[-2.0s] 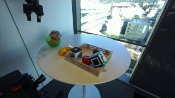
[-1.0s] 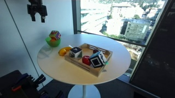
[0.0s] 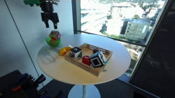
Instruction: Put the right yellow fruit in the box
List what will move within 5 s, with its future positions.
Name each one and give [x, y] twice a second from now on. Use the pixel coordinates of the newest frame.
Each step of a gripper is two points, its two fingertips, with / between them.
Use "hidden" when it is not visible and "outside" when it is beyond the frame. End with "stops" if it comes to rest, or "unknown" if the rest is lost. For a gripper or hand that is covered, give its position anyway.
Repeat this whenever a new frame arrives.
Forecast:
gripper: [56, 29]/[48, 28] [59, 34]/[52, 32] [59, 34]/[53, 33] [59, 37]/[53, 35] [63, 43]/[56, 41] [65, 46]/[59, 44] [66, 49]/[59, 46] [66, 50]/[60, 48] [67, 51]/[60, 48] [67, 52]/[60, 50] [67, 53]/[60, 51]

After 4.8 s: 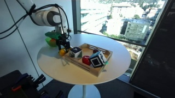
round yellow fruit: [63, 52] [62, 53] [63, 51] [64, 49] [66, 46] [70, 43] [74, 43] [78, 44] [80, 45] [85, 47] [90, 49]
gripper: [67, 53]/[60, 50] [66, 54]/[61, 52] [66, 53]/[62, 52] [68, 50]/[63, 49] [69, 47]/[64, 45] [73, 44]/[69, 43] [77, 44]/[73, 42] [80, 46]/[77, 44] [83, 46]/[80, 44] [84, 47]/[80, 43] [81, 47]/[77, 44]

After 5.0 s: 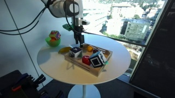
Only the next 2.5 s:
gripper: [81, 47]/[77, 44] [76, 47]/[72, 45] [71, 44]/[66, 42] [66, 41]/[61, 39] [63, 37]/[58, 35] [60, 32]/[54, 31]

